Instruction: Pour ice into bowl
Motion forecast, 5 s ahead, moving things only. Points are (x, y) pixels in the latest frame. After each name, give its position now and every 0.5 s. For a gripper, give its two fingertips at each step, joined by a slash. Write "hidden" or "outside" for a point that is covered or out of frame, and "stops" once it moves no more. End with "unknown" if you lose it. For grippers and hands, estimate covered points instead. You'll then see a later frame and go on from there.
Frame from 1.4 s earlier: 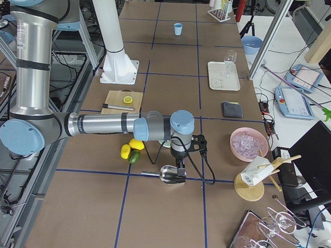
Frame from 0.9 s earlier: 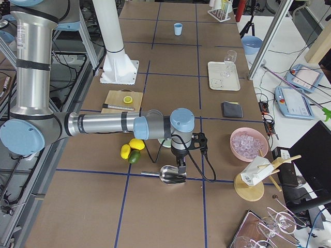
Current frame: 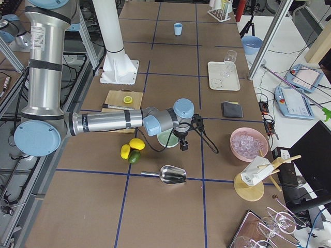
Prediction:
pale green bowl: (168, 138) (168, 138) (168, 138) (171, 135) (175, 117) (179, 89) (184, 61) (182, 57) (181, 55) stops
robot's right gripper: (177, 134)/(182, 148) (176, 137)/(180, 150) (176, 142)/(179, 149) (177, 144)/(177, 145) (185, 124)/(185, 124) (187, 89)/(187, 89) (183, 66)/(183, 67) (179, 58)/(179, 59) (178, 58)/(178, 59) (180, 54)/(179, 58) (189, 55)/(190, 64)

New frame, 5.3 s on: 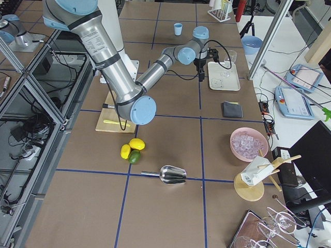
robot's left gripper: outside/(184, 2) outside/(185, 2) outside/(187, 1) outside/(191, 2) (192, 14)/(190, 17) (182, 15)/(179, 18) (179, 12)/(178, 16) (177, 18)/(176, 23) (174, 23)/(173, 28) (175, 26)/(174, 31) (175, 30)/(174, 35)
robot's right gripper: (198, 71)/(200, 81) (201, 112)/(209, 124) (180, 153)/(186, 169) (172, 158)/(175, 176) stops

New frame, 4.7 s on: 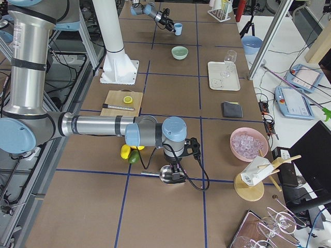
light blue cup: (178, 29) (178, 29) (179, 29) (180, 29) (181, 28) (182, 27) (182, 26) (183, 25) (184, 31) (186, 36) (184, 38)
robot's left gripper: (175, 28)/(174, 33) (175, 30)/(175, 36) (178, 29)/(178, 35) (180, 30)/(181, 35) (181, 32)/(182, 37) (182, 31)/(182, 34) (183, 29)/(181, 33) (185, 29)/(182, 34) (188, 36)/(184, 42) (190, 36)/(186, 43) (187, 38)/(184, 44)

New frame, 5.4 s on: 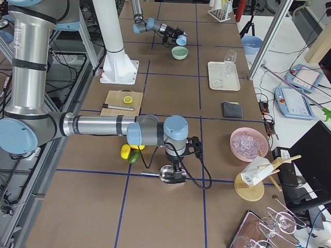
light blue cup: (182, 40) (182, 40) (181, 40) (181, 38) (178, 33) (178, 31) (177, 30) (177, 26) (178, 23) (179, 21) (180, 22)
robot's left gripper: (186, 38)/(183, 44) (186, 39)/(183, 43) (186, 39)/(183, 43) (186, 36)/(183, 42) (184, 32)/(181, 40) (182, 33)/(178, 39) (181, 33)/(177, 36) (180, 32)/(176, 35) (178, 30)/(174, 32) (182, 25)/(179, 29) (181, 27)/(180, 29)

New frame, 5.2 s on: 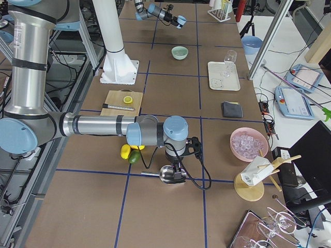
light blue cup: (181, 22) (181, 23) (182, 25) (182, 27) (182, 28) stops
robot's left gripper: (182, 26)/(181, 29) (182, 27)/(182, 30) (183, 30)/(182, 33) (183, 32)/(182, 35) (183, 31)/(183, 34) (182, 30)/(182, 33) (180, 31)/(179, 35) (179, 29)/(178, 33) (179, 24)/(177, 29) (181, 22)/(178, 26) (186, 18)/(183, 24)

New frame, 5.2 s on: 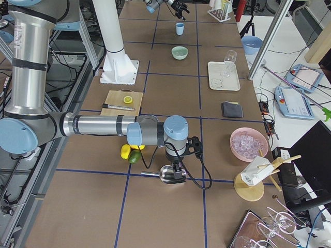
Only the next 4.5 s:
robot's left gripper: (187, 16)/(184, 22) (191, 6)/(187, 12) (189, 1)/(188, 6) outside/(184, 2) outside outside stops
robot's right gripper: (173, 158)/(177, 175) (173, 157)/(177, 175) (173, 157)/(177, 175) (174, 156)/(177, 174) (177, 141)/(182, 158) (188, 101)/(192, 115) (182, 69)/(183, 80) (180, 54)/(179, 63) (181, 52)/(180, 60) (181, 57)/(180, 59)

